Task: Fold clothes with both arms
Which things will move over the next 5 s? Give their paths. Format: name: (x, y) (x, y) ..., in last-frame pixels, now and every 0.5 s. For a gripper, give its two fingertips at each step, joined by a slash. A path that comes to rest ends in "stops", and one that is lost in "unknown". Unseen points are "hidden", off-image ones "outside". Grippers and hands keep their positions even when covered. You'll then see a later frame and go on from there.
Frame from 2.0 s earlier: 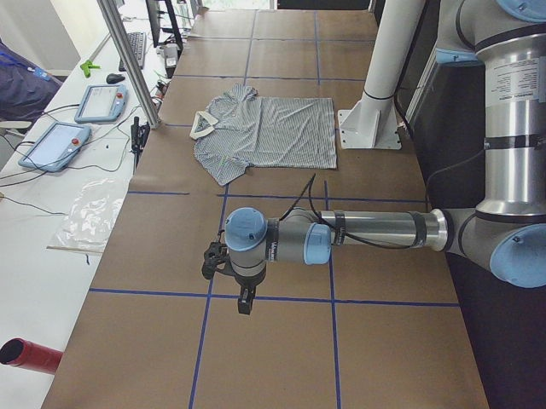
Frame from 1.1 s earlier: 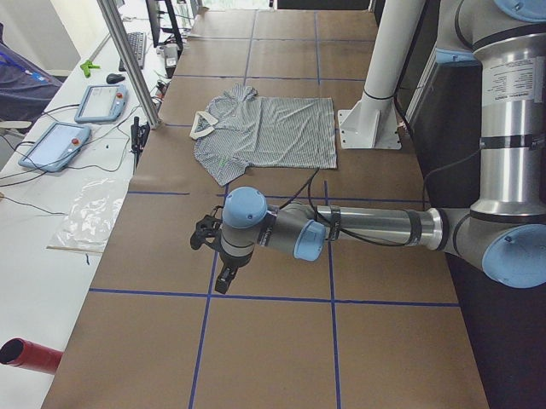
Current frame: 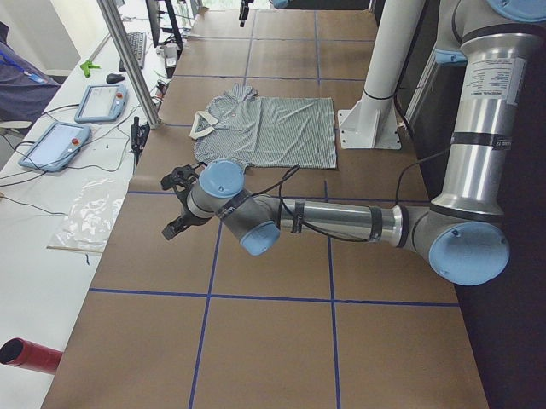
robot's right gripper: (242, 28)/(241, 22) (230, 62)/(231, 55) (229, 80)/(231, 74) (232, 85)/(233, 80) (235, 87)/(236, 82) (237, 88)/(238, 83) (237, 85)/(237, 85) (237, 83)/(237, 83) (230, 101)/(230, 101) (227, 110)/(227, 110) (222, 112)/(227, 105)

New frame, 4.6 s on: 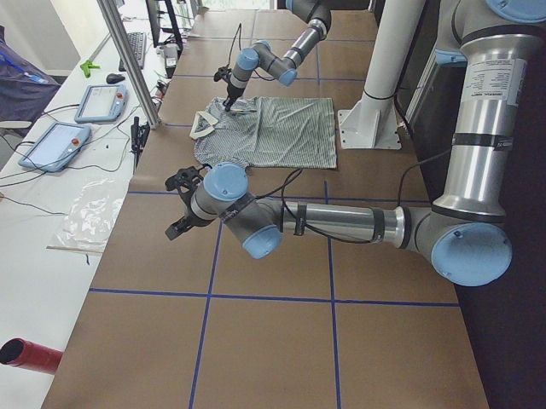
robot's left gripper: (174, 234)/(200, 218) (174, 234)/(199, 217) (184, 220)/(207, 204) (191, 197)/(205, 177) (210, 181)/(216, 165) (217, 183)/(221, 170) (216, 188)/(219, 177) (220, 188)/(222, 178) (222, 188)/(224, 178) (221, 187)/(223, 180) (221, 181)/(221, 181)
robot's right gripper: (227, 111)/(227, 111) (220, 109)/(225, 101) (213, 76)/(215, 66) (220, 38)/(219, 31) (227, 28)/(226, 21) (229, 28)/(227, 21) (229, 28)/(228, 21) (231, 28)/(229, 21) stops

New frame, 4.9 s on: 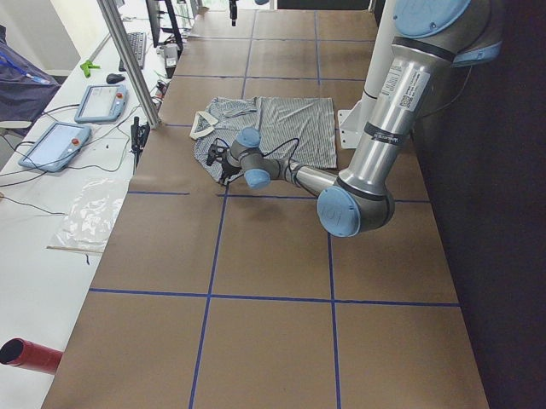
robot's left gripper: (221, 183)/(221, 183) (221, 167)/(221, 167) (227, 143)/(227, 143) (227, 137)/(228, 137) (230, 135)/(234, 125) (241, 136)/(248, 121) (263, 141)/(269, 125) (297, 154)/(298, 137) (326, 163)/(324, 152) (334, 168)/(332, 158) (335, 171)/(333, 162)
robot's right gripper: (234, 28)/(232, 21) (234, 27)/(232, 21) (233, 27)/(232, 20) (233, 27)/(232, 20) (233, 27)/(232, 20) (246, 43)/(246, 38) (281, 72)/(284, 65) (311, 88)/(314, 82) (317, 90)/(321, 85) stops

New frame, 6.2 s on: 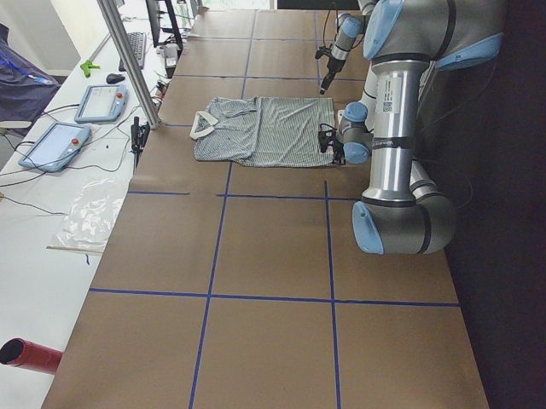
striped polo shirt: (264, 132) (264, 131) (264, 131) (264, 131) (264, 131) (266, 129) (269, 126) (276, 123) (276, 124) (266, 129) (259, 132)
robot's left gripper: (334, 163)/(334, 162) (335, 156)/(335, 156) (335, 155)/(335, 155) (335, 156)/(335, 156) (335, 156)/(335, 156) (335, 156)/(335, 156) (335, 148)/(335, 148) (350, 118)/(350, 118) (331, 108)/(331, 107) (282, 114)/(282, 114) (251, 124)/(251, 123)
robot's right gripper: (321, 95)/(325, 90) (325, 100)/(328, 95) (327, 102)/(329, 97) (327, 102)/(329, 98) (328, 102)/(330, 98) (329, 100)/(329, 100) (327, 90)/(327, 90) (333, 60)/(334, 60) (323, 51)/(323, 51) (292, 56)/(292, 55) (262, 73)/(262, 73)

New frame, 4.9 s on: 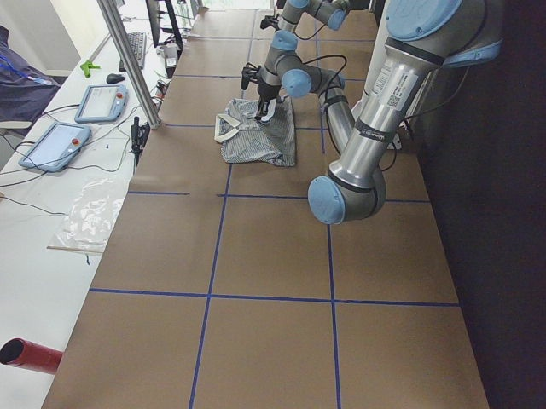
robot's left gripper: (258, 120)/(258, 120) (238, 139)/(238, 139) (232, 155)/(232, 155) (231, 163)/(231, 162) (231, 162)/(232, 158) (240, 158)/(246, 144) (256, 162)/(263, 146) (275, 163)/(277, 148) (283, 163)/(283, 152) (286, 166)/(287, 156) (288, 164)/(288, 159)
robot's right gripper: (269, 69)/(269, 69) (247, 83)/(247, 83) (239, 93)/(239, 92) (240, 94)/(240, 94) (238, 96)/(242, 93) (237, 87)/(242, 79) (239, 80)/(243, 71) stops

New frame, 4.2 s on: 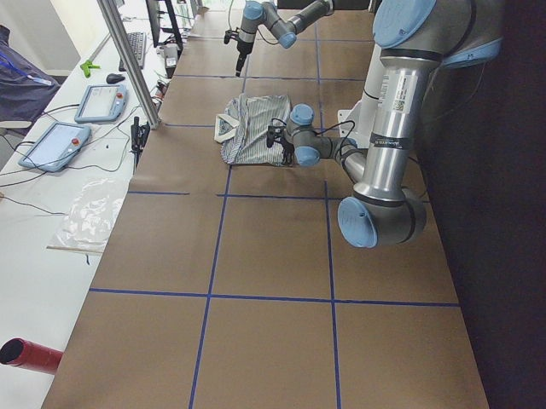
striped polo shirt: (258, 131) (258, 131) (258, 131) (256, 136) (253, 143) (238, 151) (223, 158) (218, 160) stops
robot's left gripper: (284, 164)/(284, 154) (287, 166)/(288, 157) (288, 162)/(288, 160) (289, 167)/(289, 167) (252, 182)/(252, 182) (183, 183)/(183, 183) (164, 187)/(166, 184) (158, 189)/(170, 176) (158, 187)/(171, 173) stops
robot's right gripper: (238, 77)/(241, 68) (238, 77)/(241, 68) (238, 77)/(242, 68) (238, 77)/(242, 68) (238, 77)/(242, 68) (238, 77)/(242, 68) (237, 79)/(242, 70) (228, 92)/(236, 86) (222, 112)/(229, 109) (225, 123)/(231, 120) (228, 126)/(235, 122)

